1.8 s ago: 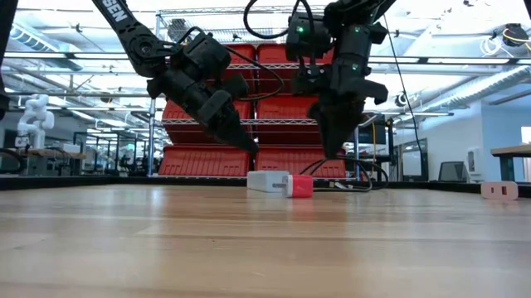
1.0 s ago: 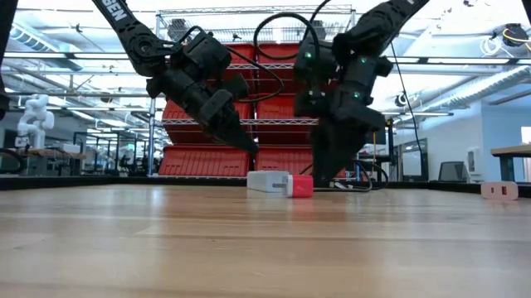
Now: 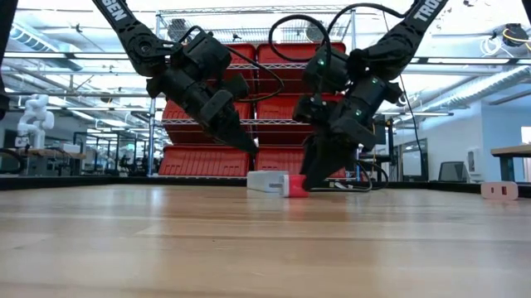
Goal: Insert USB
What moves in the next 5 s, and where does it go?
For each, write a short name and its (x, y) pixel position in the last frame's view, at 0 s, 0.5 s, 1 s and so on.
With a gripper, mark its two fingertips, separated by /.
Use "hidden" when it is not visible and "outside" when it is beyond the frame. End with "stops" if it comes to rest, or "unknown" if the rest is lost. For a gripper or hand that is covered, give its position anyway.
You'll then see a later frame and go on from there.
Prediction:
red and white USB charger: (295, 186) (292, 141) (298, 137) (287, 151) (273, 159) (215, 176) (138, 186) (103, 188) (92, 189) (120, 185) (135, 185)
robot's left gripper: (257, 151)/(257, 151) (255, 153)/(256, 153) (242, 154)/(243, 154) (234, 161)/(235, 160) (229, 169)/(229, 168) (236, 163)/(237, 163) (223, 163)/(223, 162) (128, 168)/(128, 168) (44, 180)/(44, 180) (47, 180)/(47, 180) (178, 162)/(178, 162)
robot's right gripper: (303, 187)/(300, 187) (305, 141)/(302, 139) (307, 136)/(303, 133) (296, 148)/(292, 146) (287, 154)/(283, 152) (288, 153)/(288, 153) (288, 130)/(288, 130) (334, 151)/(334, 151) (347, 155)/(347, 155) stops

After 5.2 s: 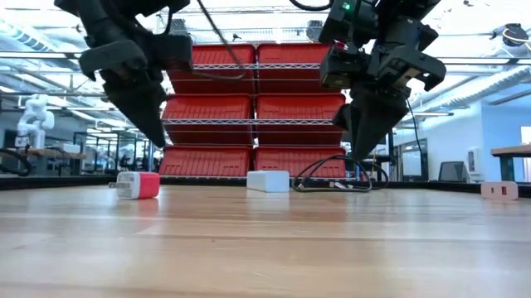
red and white USB charger: (138, 185) (142, 183) (198, 184) (219, 185) stops
robot's left gripper: (161, 146)/(161, 146) (136, 175)/(141, 171) (159, 173)/(167, 167) (191, 165)/(196, 161) (219, 185)/(221, 180) (216, 185)/(215, 181) (216, 185)/(216, 182) (205, 161)/(204, 158) (200, 151)/(201, 149) (157, 179)/(155, 179) (133, 194)/(131, 197)
robot's right gripper: (357, 159)/(357, 159) (357, 159)/(357, 159) (361, 157)/(361, 157) (289, 150)/(289, 150) (240, 185)/(240, 185) (250, 193)/(250, 193) (265, 165)/(265, 165) (241, 140)/(240, 142) (232, 133)/(228, 138) (220, 142)/(217, 146) (277, 132)/(268, 139)

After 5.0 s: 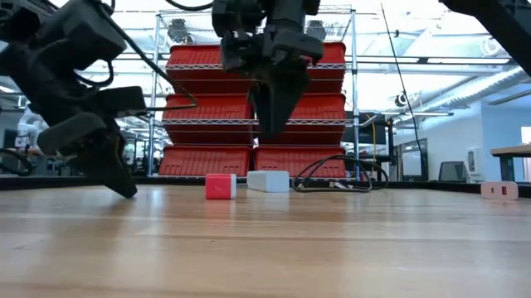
red and white USB charger: (221, 186) (221, 186) (221, 186) (221, 186) (221, 186) (216, 173) (210, 113) (232, 50) (247, 21) (249, 7) (249, 6)
robot's left gripper: (133, 194)/(131, 197) (147, 169)/(147, 169) (142, 165)/(142, 165) (141, 167)/(141, 167) (141, 167)/(141, 167) (141, 166)/(141, 166) (159, 140)/(159, 140) (185, 68)/(185, 68) (218, 37)/(220, 27) (242, 23)/(245, 5) (252, 21)/(254, 2)
robot's right gripper: (277, 132)/(268, 139) (224, 135)/(219, 135) (216, 127)/(214, 133) (214, 152)/(212, 154) (214, 188)/(211, 186) (222, 193)/(220, 191) (199, 106)/(196, 106) (228, 50)/(228, 55) (242, 2)/(243, 12) outside/(241, 7) outside/(240, 6)

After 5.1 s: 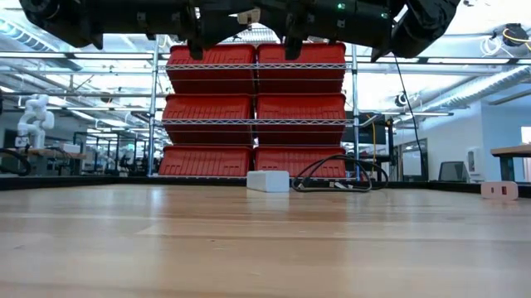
red and white USB charger: (249, 7) (250, 10) (250, 22) (250, 18) (250, 24) (250, 26) (250, 29) (250, 32) (254, 44) (270, 97) (278, 144)
robot's left gripper: (252, 21)/(254, 2) (252, 22)/(254, 10) (252, 33)/(254, 21) (253, 33)/(253, 20) (253, 39)/(253, 27) (253, 40)/(252, 29) (253, 40)/(253, 28) (252, 41)/(253, 29) (253, 49)/(255, 38) (244, 80)/(249, 75) (224, 131)/(227, 131)
robot's right gripper: outside/(240, 7) (238, 6)/(238, 17) (236, 7)/(239, 32) (269, 8)/(269, 28) (255, 7)/(255, 34) (247, 5)/(248, 33) (245, 10)/(245, 33) (242, 14)/(243, 26) (248, 25)/(249, 35) (263, 63)/(266, 68) (272, 148)/(275, 149)

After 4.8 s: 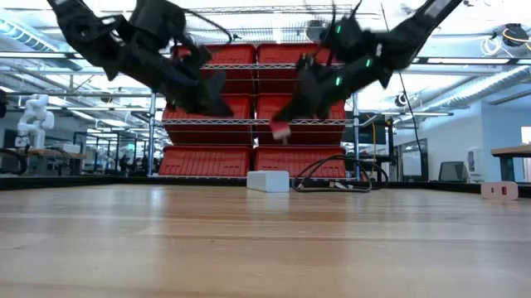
red and white USB charger: (280, 128) (276, 167) (257, 142) (266, 134) (283, 129) (286, 124) (281, 116) (270, 132) (262, 145) stops
white power strip: (268, 181) (256, 181) (244, 181) (241, 181) (241, 181) (249, 182) (261, 183) stops
robot's left gripper: (228, 114)/(234, 114) (229, 146)/(230, 146) (231, 144)/(231, 144) (229, 137)/(229, 137) (242, 158)/(242, 158) (248, 178)/(248, 178) (263, 179)/(263, 179) stops
robot's right gripper: (272, 120)/(275, 122) (269, 162)/(272, 164) (248, 132)/(250, 134) (252, 125)/(254, 127) (273, 120)/(274, 121) (283, 120)/(282, 122) (278, 100)/(277, 104) (263, 131)/(262, 134) (261, 136)/(259, 139) (261, 138)/(260, 141) (255, 140)/(253, 142)

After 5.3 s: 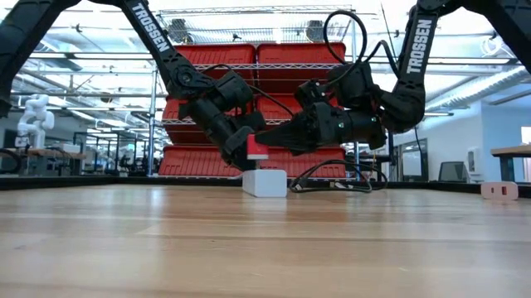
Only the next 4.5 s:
red and white USB charger: (257, 147) (264, 149) (267, 153) (264, 154) (258, 155) (256, 156) (259, 158) (264, 158) (272, 154) (278, 151)
white power strip: (265, 183) (267, 183) (268, 183) (266, 183) (262, 183) (261, 183) (262, 183) (266, 183) (270, 180) (275, 176)
robot's right gripper: (255, 141)/(253, 143) (264, 140)/(262, 142) (265, 150)/(264, 152) (268, 162)/(267, 163) (259, 171)/(259, 172) (263, 179)/(263, 180) (268, 189)/(268, 190) (270, 182)/(270, 184) (276, 168)/(276, 171) (278, 155)/(279, 159)

